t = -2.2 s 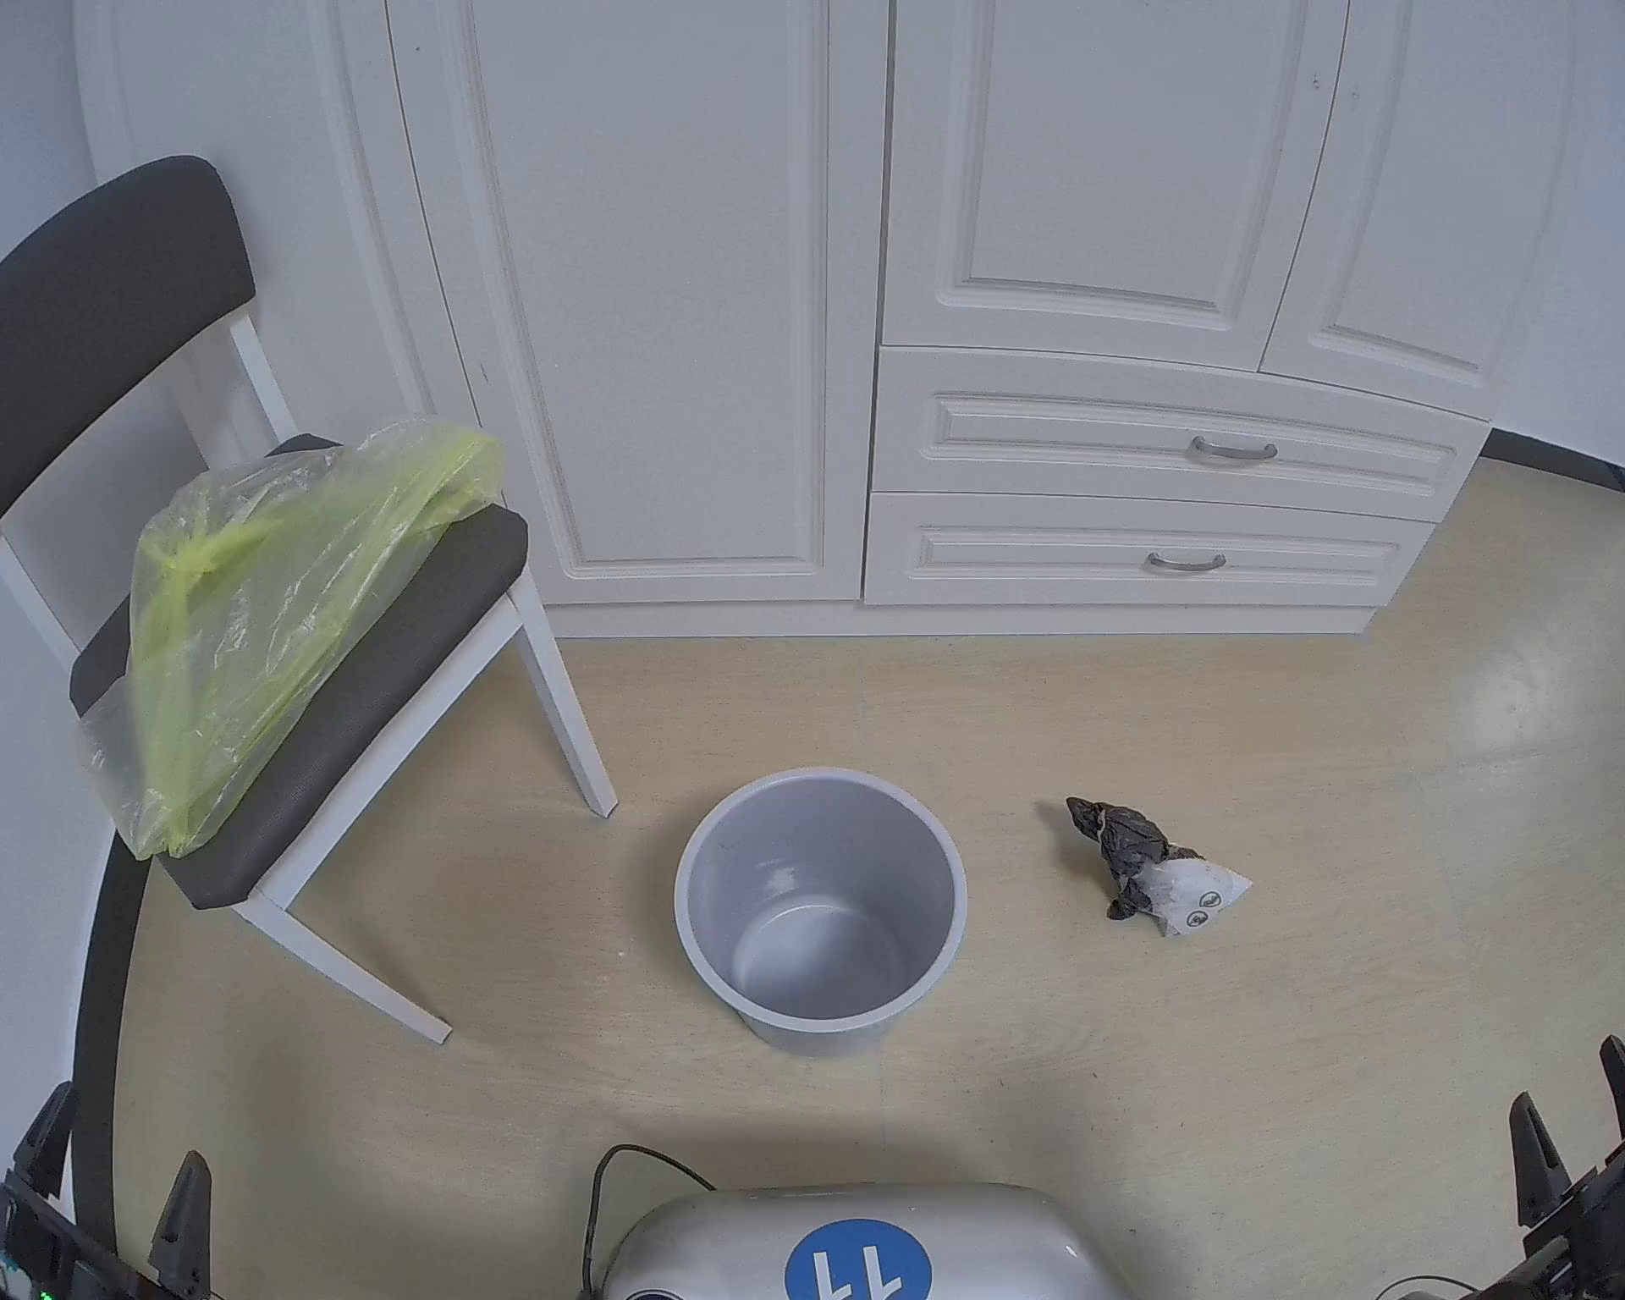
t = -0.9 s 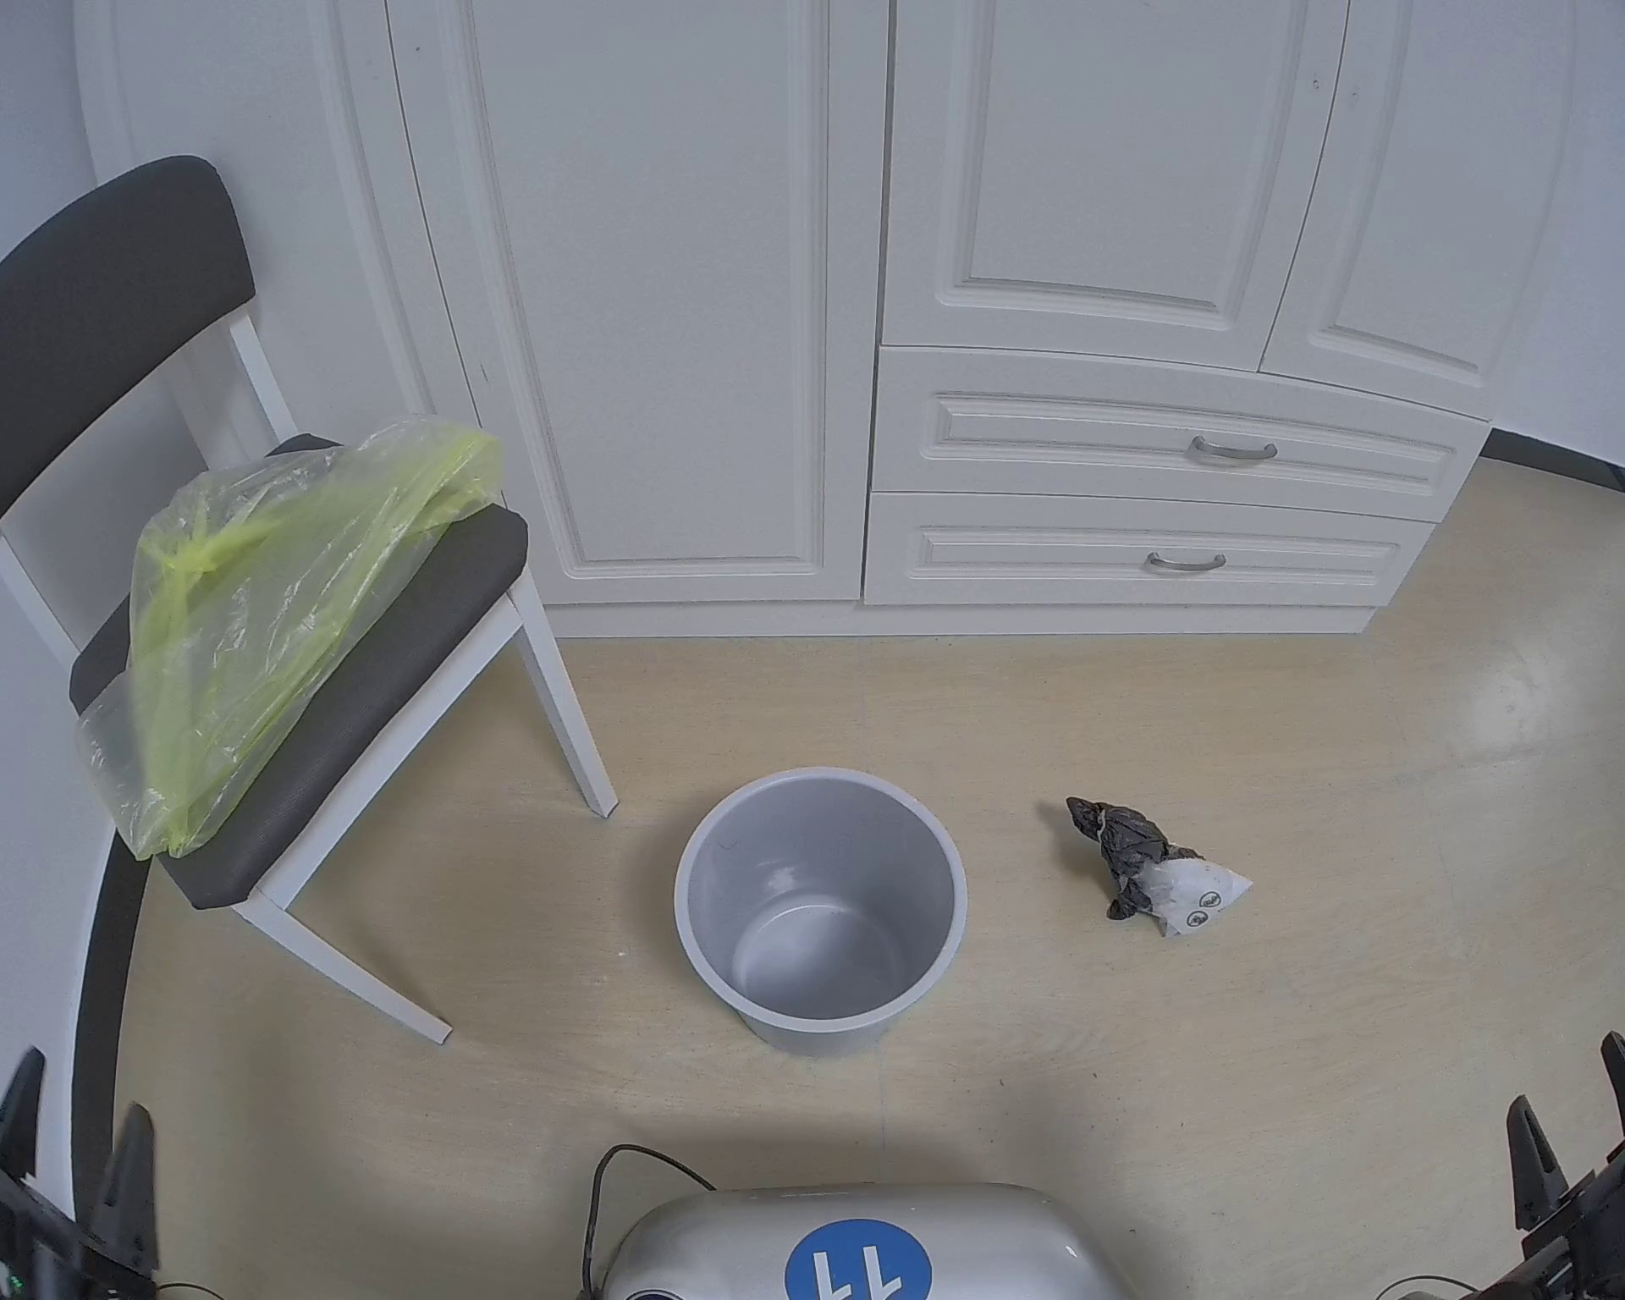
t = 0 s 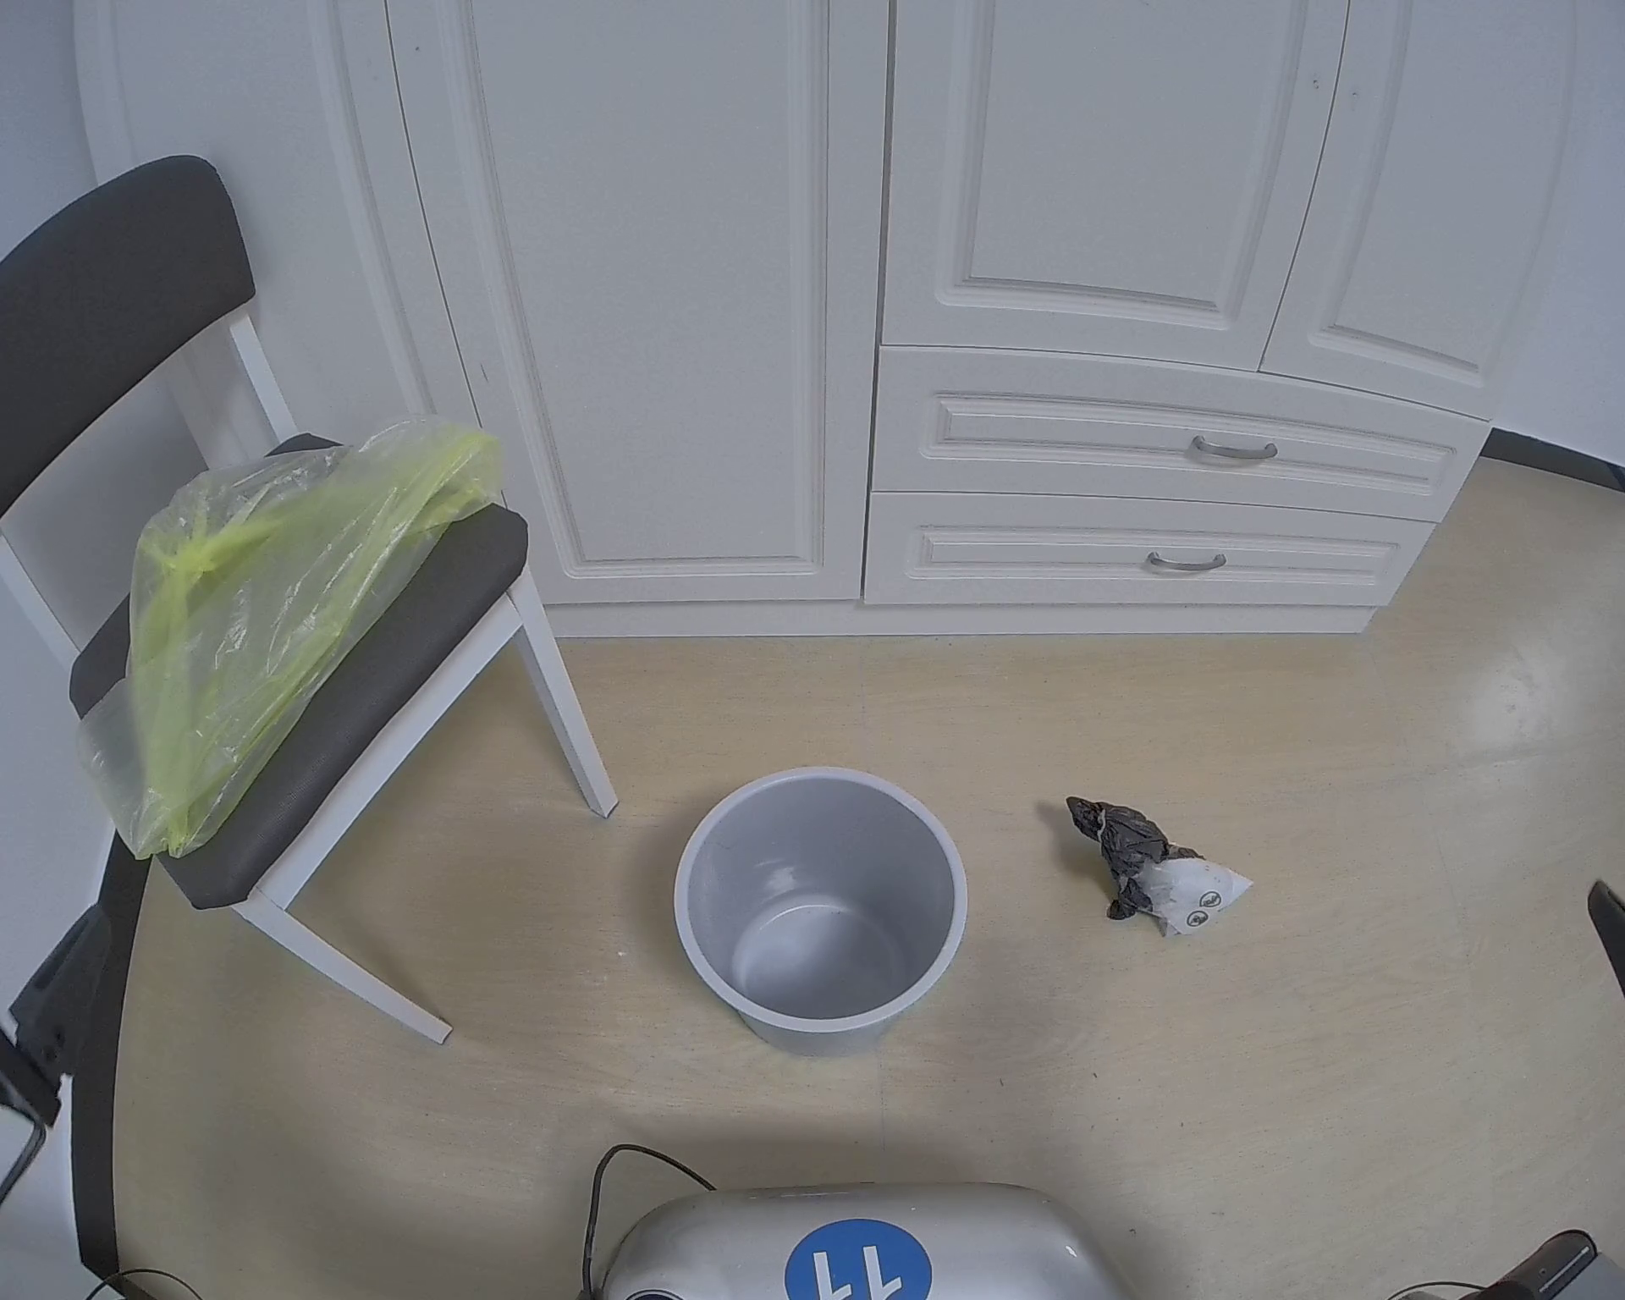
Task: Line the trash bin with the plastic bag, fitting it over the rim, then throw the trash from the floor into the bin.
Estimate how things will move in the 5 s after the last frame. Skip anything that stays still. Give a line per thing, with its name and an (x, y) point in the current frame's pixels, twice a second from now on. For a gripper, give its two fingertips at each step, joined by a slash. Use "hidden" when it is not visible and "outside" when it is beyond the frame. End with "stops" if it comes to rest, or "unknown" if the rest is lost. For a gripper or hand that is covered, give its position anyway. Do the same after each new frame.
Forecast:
robot's left gripper: outside/(97, 918) (36, 776)/(154, 817) (68, 789)/(183, 834) (85, 806)/(197, 846) (2, 787)/(101, 777) (4, 798)/(94, 778) (19, 821)/(108, 820) (37, 867)/(124, 868) (62, 869)/(142, 857) (71, 863)/(142, 837) (64, 833)/(130, 793)
robot's right gripper: (1584, 900)/outside (1463, 700)/(1547, 680) (1396, 707)/(1489, 690) (1391, 708)/(1484, 693) (1411, 694)/(1500, 686) (1391, 709)/(1482, 695) (1371, 732)/(1463, 709) (1358, 747)/(1452, 724) stops

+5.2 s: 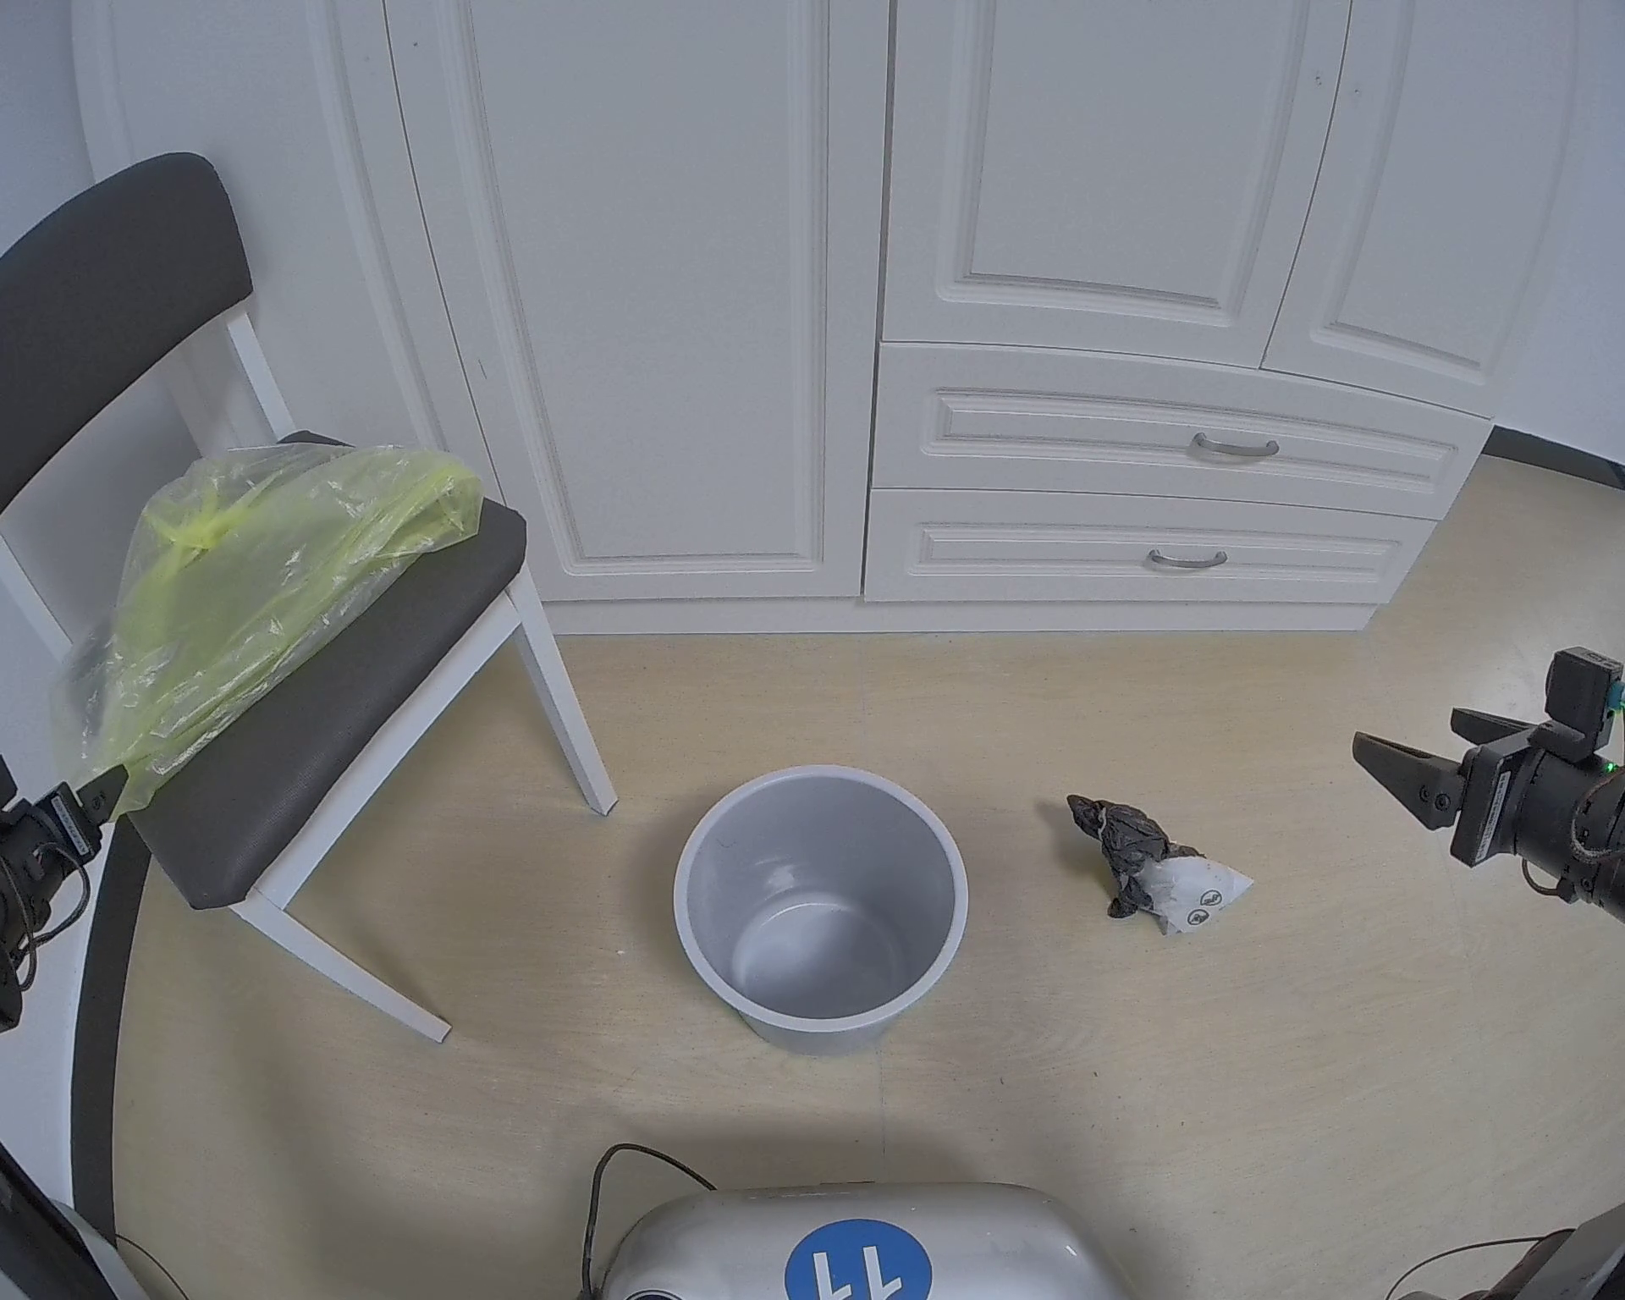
yellow plastic bag: (249, 599) (234, 604) (226, 609) (223, 609) (221, 609) (220, 610) (229, 605) (279, 570) (330, 535) (345, 606) (352, 703)
robot's left gripper: (54, 817)/(118, 773) (3, 812)/(75, 789) (16, 849)/(88, 833) outside/(70, 818) (1, 822)/(67, 798) (28, 797)/(50, 789) (50, 804)/(54, 802) (84, 722)/(89, 720) (249, 511)/(255, 508) (125, 270)/(128, 262) (95, 442)/(97, 438)
robot's right gripper: (1353, 757)/(1447, 732) (1354, 756)/(1447, 731) (1352, 755)/(1445, 730) (1352, 750)/(1445, 726) (1353, 745)/(1446, 720) (1344, 749)/(1438, 722) (1341, 748)/(1435, 721) (1226, 759)/(1348, 729) (1095, 765)/(1232, 725) (972, 791)/(1123, 747) (962, 794)/(1114, 751)

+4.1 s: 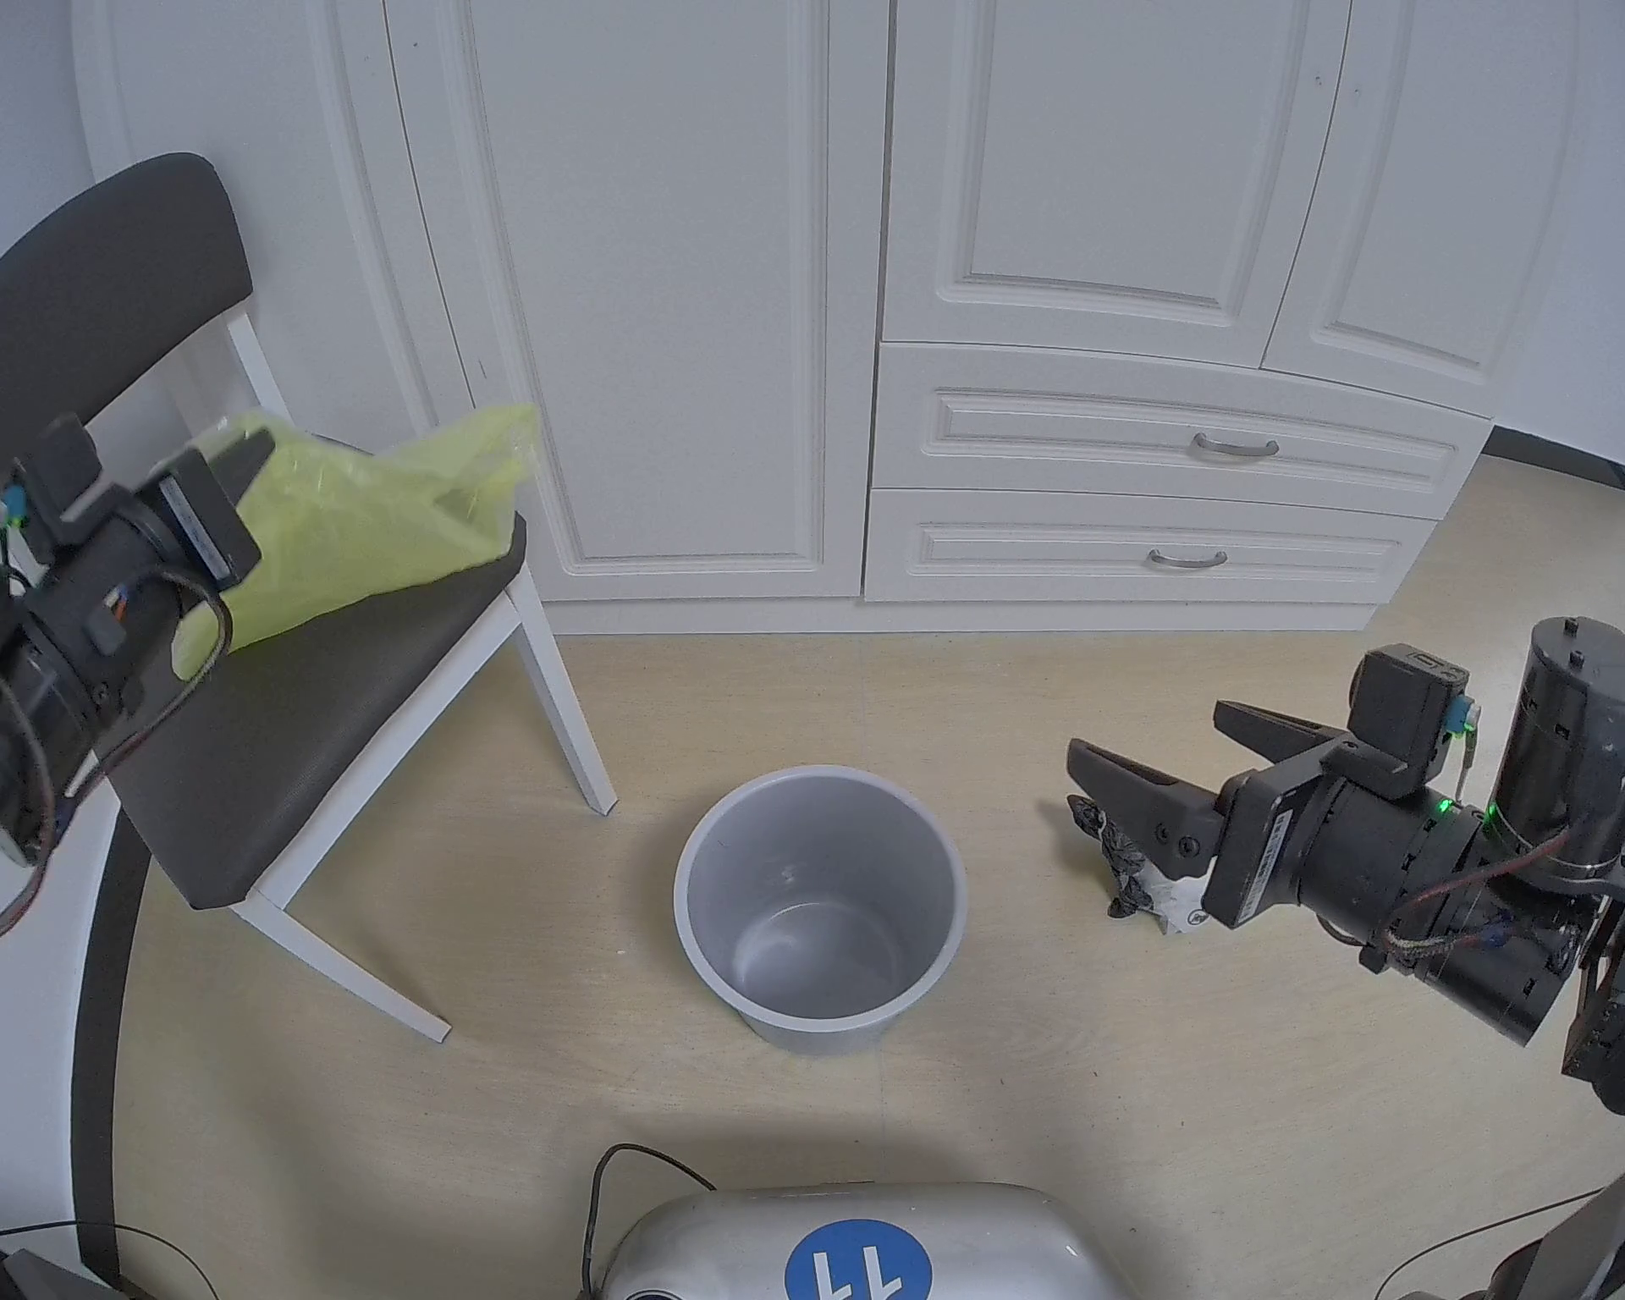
yellow plastic bag: (340, 528) (347, 625) (353, 723) (375, 807) (408, 884) (403, 948) (372, 1004) (338, 1047) (350, 1023) (350, 963) (350, 946)
robot's left gripper: (256, 438)/(263, 434) (106, 276)/(109, 268) (96, 470)/(97, 467) (39, 607)/(31, 608) outside outside outside outside outside outside outside
robot's right gripper: (1070, 771)/(1210, 729) (963, 795)/(1115, 752) (957, 803)/(1108, 760) (921, 890)/(1065, 871) (967, 823)/(1104, 820) (918, 945)/(1056, 910) (864, 1084)/(1001, 1018) (811, 1219)/(949, 1119) (759, 1198)/(915, 1096) (740, 1180)/(887, 1107) (704, 1132)/(854, 1075)

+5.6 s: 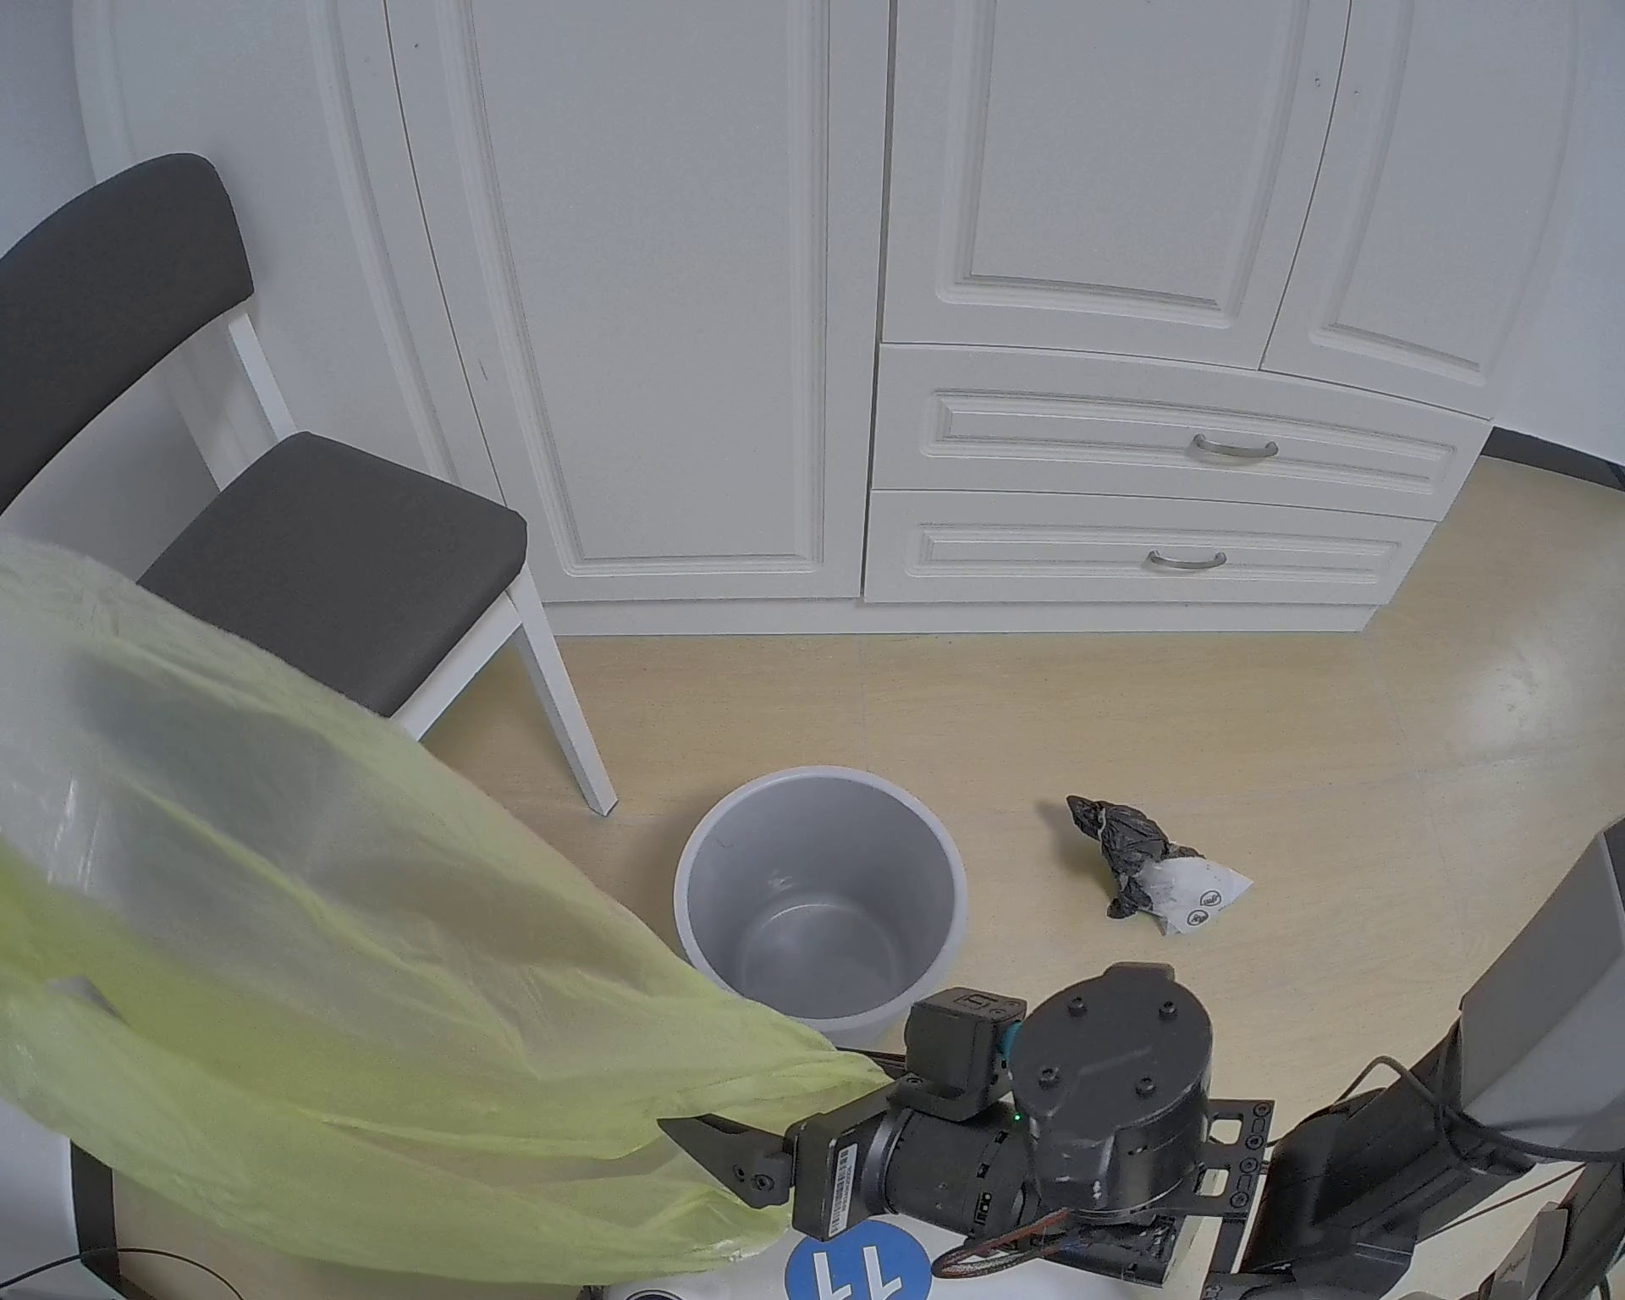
yellow plastic bag: (340, 950) (368, 983) (543, 894) (708, 873) (770, 880) (805, 894) (828, 901) (807, 876) (797, 909) (810, 934) (820, 946)
robot's left gripper: outside outside (56, 682)/(46, 693) (320, 917)/(321, 924) (354, 806)/(361, 808) (404, 812)/(412, 814) (420, 828)/(427, 829) (394, 844)/(401, 846) (384, 848)/(391, 850) (402, 804)/(409, 806) (525, 883)/(532, 887)
robot's right gripper: (671, 1120)/(816, 1069) (770, 1092)/(789, 1084) (935, 945)/(943, 942) (1034, 727)/(1042, 727) (1066, 648)/(1075, 650) (1111, 853)/(1119, 849) (1153, 904)/(1160, 899) (1168, 900)/(1175, 896) (1181, 925)/(1187, 920) (1167, 910)/(1173, 906) (1113, 893)/(1120, 888)

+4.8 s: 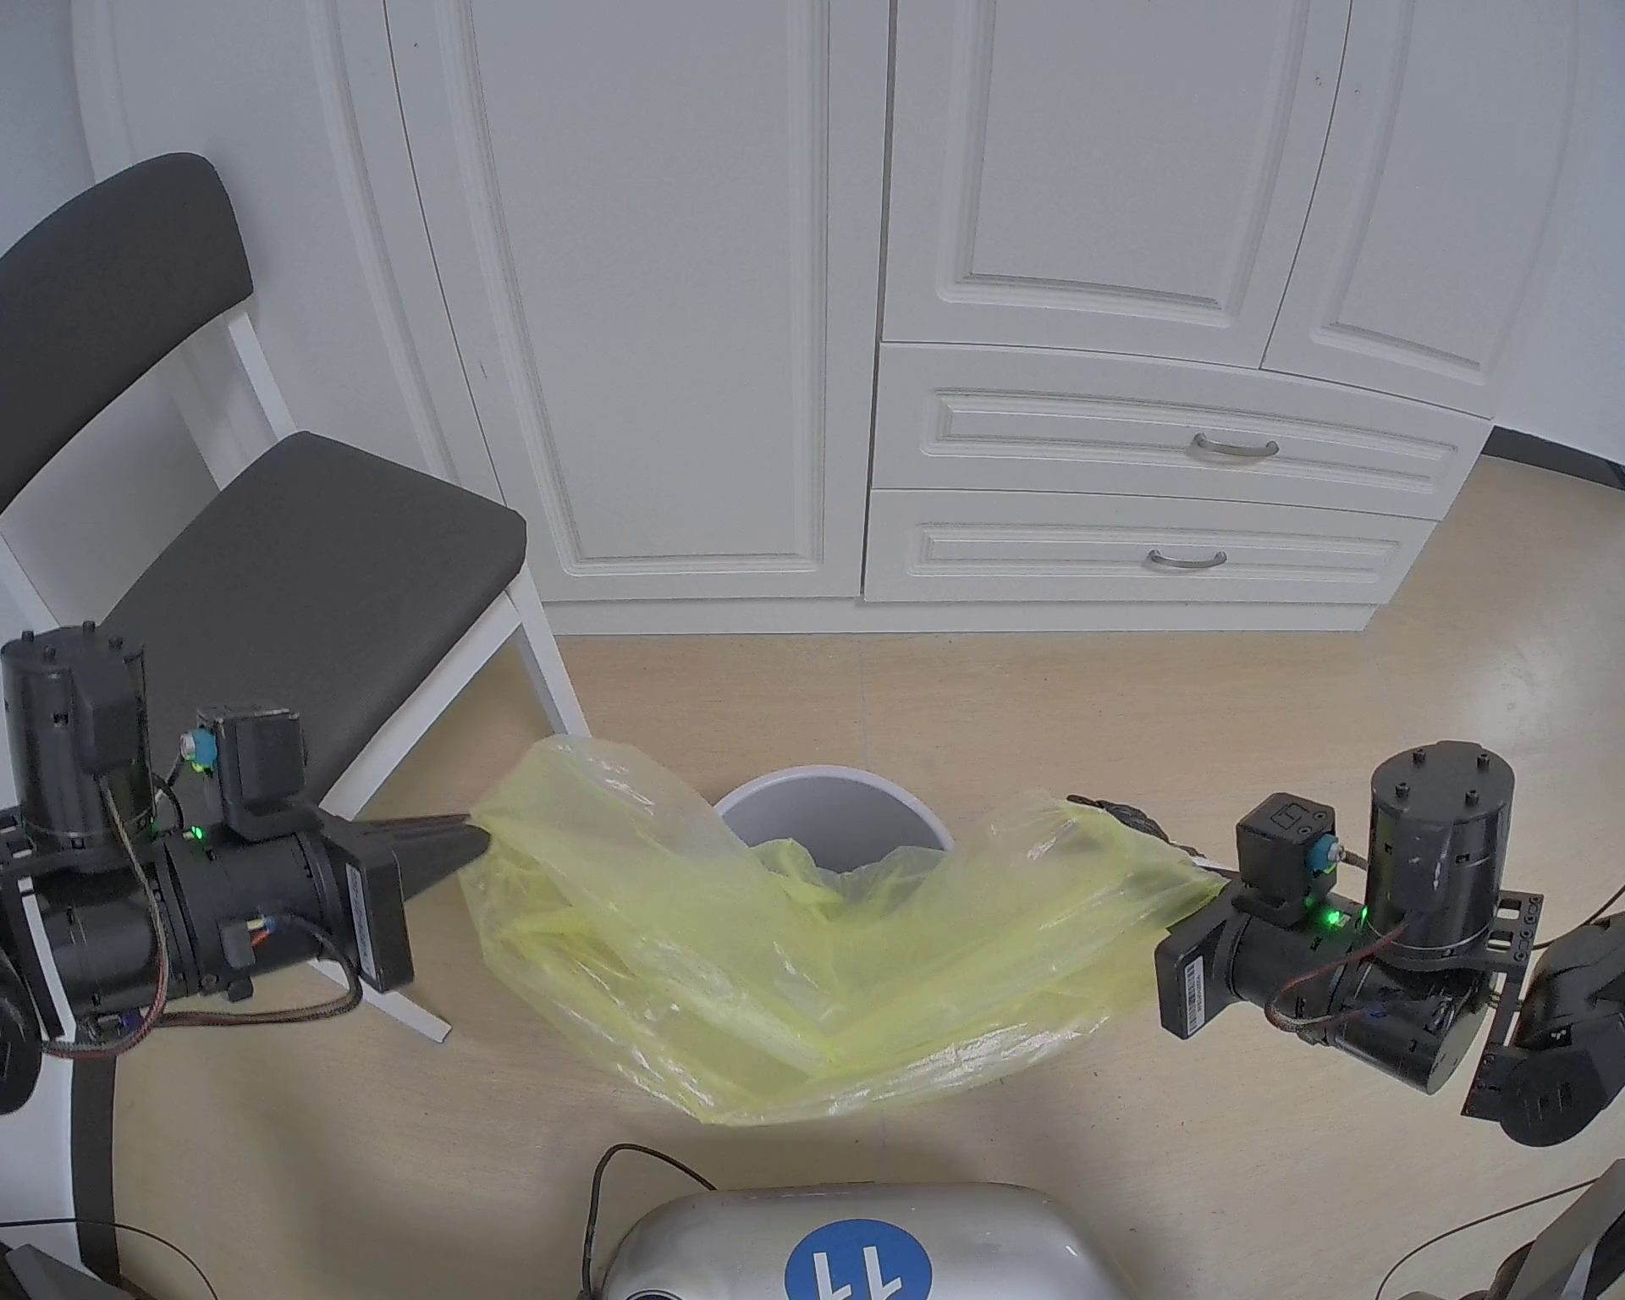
yellow plastic bag: (818, 950) (825, 941) (832, 931) (836, 923) (828, 921) (822, 939) (830, 936) (839, 933) (852, 948) (858, 966) (849, 976)
robot's left gripper: (476, 831)/(483, 834) (594, 835)/(601, 838) (828, 747)/(836, 746) (873, 766)/(881, 764) (864, 786)/(870, 783) (827, 807)/(832, 804) (738, 753)/(743, 750) (650, 814)/(656, 814) (601, 876)/(607, 876) (558, 919)/(564, 922) (549, 944)/(555, 947)
robot's right gripper: (1131, 889)/(1138, 884) (1036, 852)/(1043, 847) (940, 820)/(947, 816) (897, 829)/(903, 828) (898, 847)/(903, 847) (891, 863)/(896, 864) (956, 812)/(961, 813) (1053, 855)/(1059, 855) (1096, 922)/(1102, 920) (1133, 983)/(1138, 980) (1131, 1000)/(1136, 996)

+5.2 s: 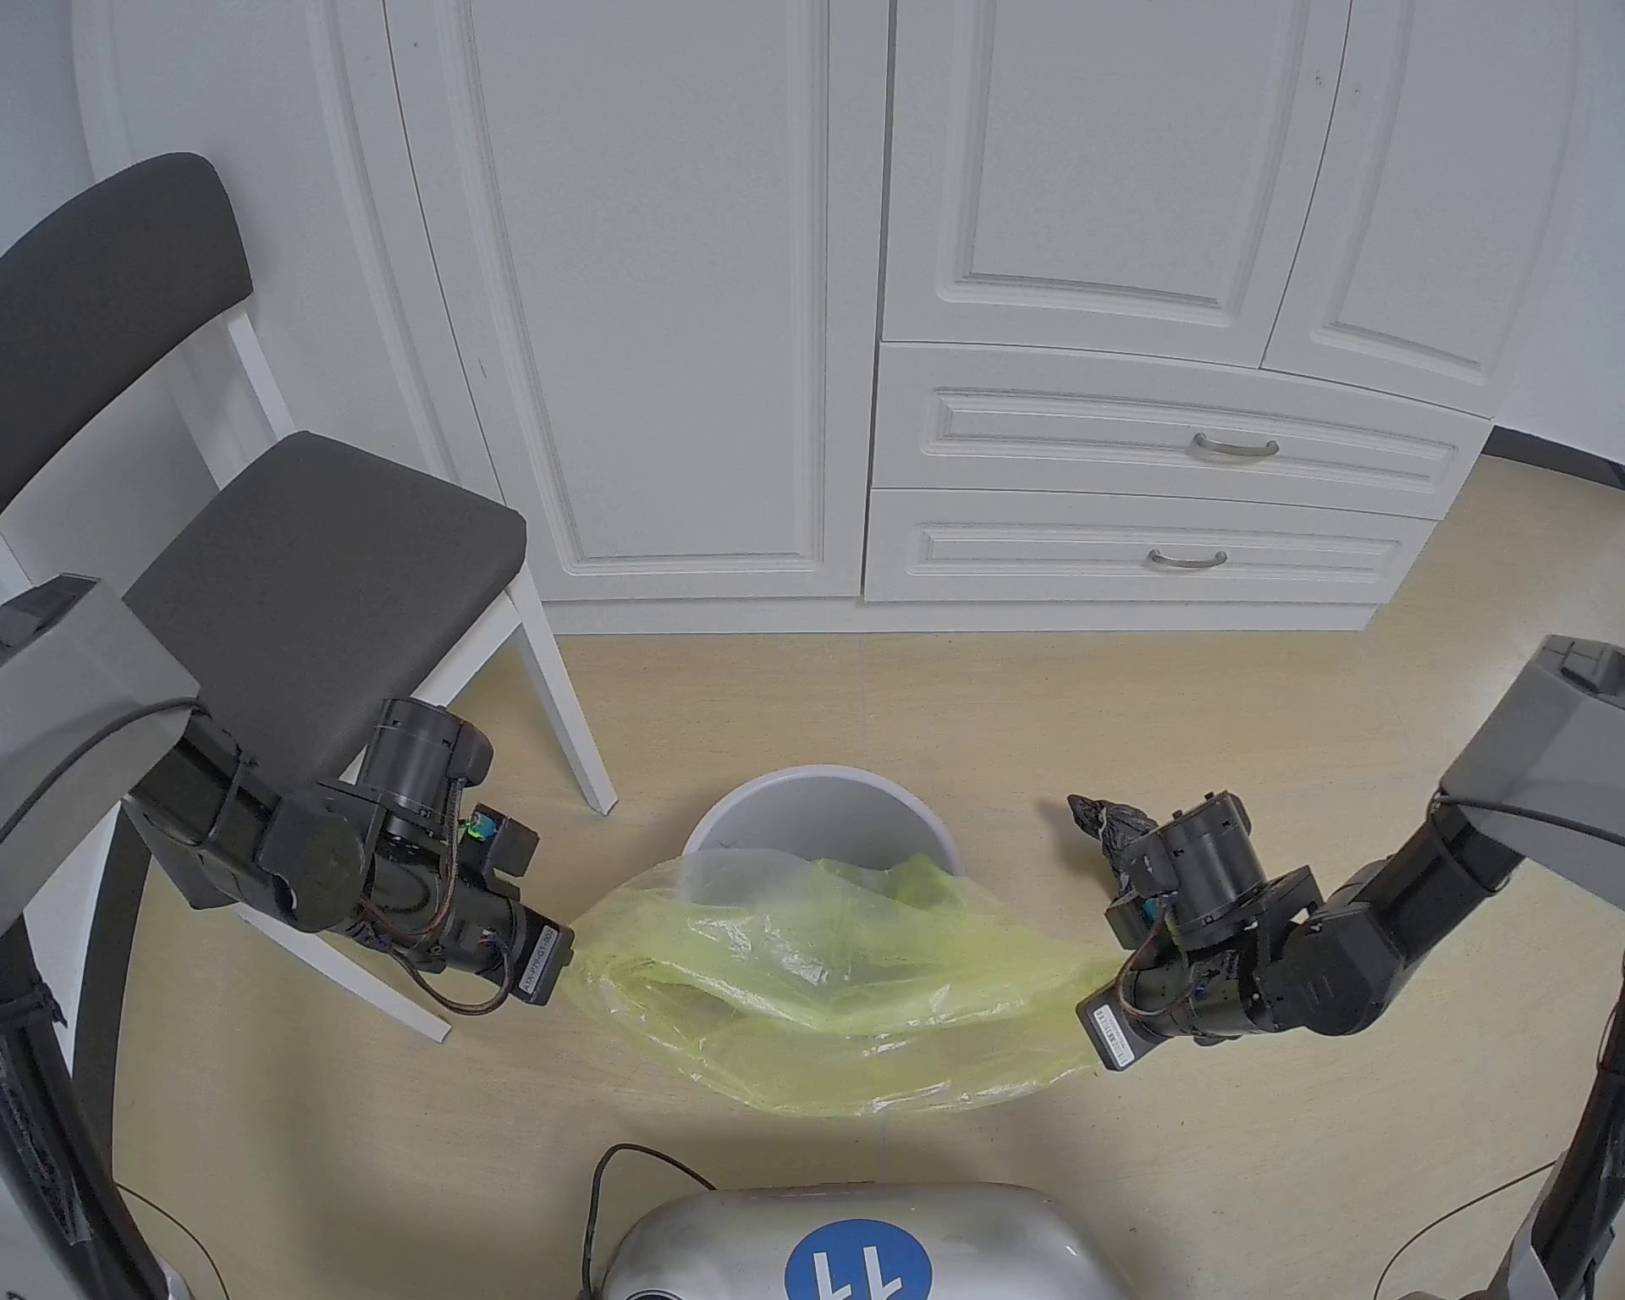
robot's left gripper: (562, 953)/(567, 956) (595, 938)/(601, 939) (554, 974)/(559, 976) (568, 960)/(574, 962) (610, 937)/(615, 939) (594, 910)/(600, 911) (591, 911)/(597, 912) (578, 925)/(583, 926) (575, 912)/(580, 913) (589, 896)/(594, 898) (541, 886)/(645, 913)
robot's right gripper: (1108, 1006)/(1113, 1002) (1068, 970)/(1073, 967) (1115, 1000)/(1120, 996) (1115, 1006)/(1120, 1003) (1084, 987)/(1094, 982) (1030, 1020)/(1116, 958) (1093, 986)/(1128, 922) (1115, 987)/(1144, 934) (1155, 922)/(1177, 891) (1109, 882)/(1141, 842) (1099, 819)/(1155, 780)

